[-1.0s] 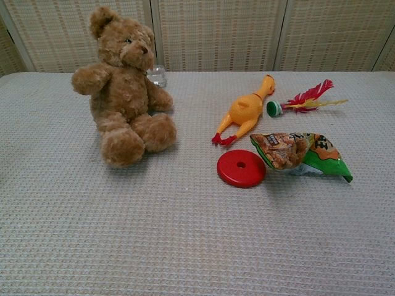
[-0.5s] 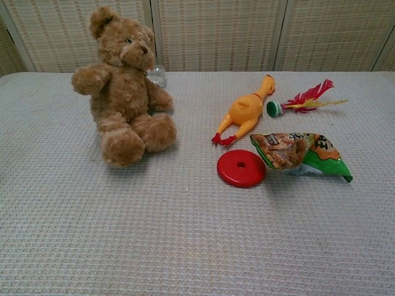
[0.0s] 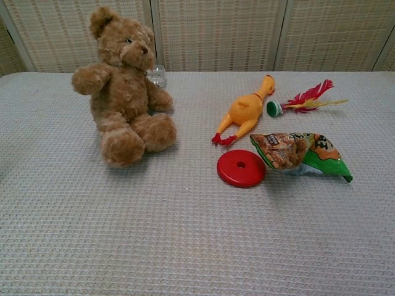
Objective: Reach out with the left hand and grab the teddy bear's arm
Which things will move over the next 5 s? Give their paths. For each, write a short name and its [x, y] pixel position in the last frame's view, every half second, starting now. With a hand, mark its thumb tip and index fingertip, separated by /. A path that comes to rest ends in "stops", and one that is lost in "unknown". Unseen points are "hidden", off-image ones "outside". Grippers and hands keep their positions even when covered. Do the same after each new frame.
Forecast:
left robot hand: outside [22, 142]/[36, 94] [56, 123]/[63, 76] [83, 106]/[79, 63] [98, 100]/[88, 62] [108, 96]/[97, 64] [103, 88]/[97, 66] [95, 81]/[93, 65] [91, 82]/[91, 68] [90, 90]/[91, 77] [90, 96]/[90, 82]

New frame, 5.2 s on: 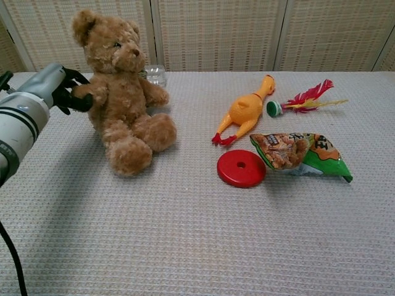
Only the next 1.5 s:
left robot hand: [90, 97]/[90, 83] [89, 92]/[90, 78] [87, 83]/[89, 66] [81, 83]/[85, 52]

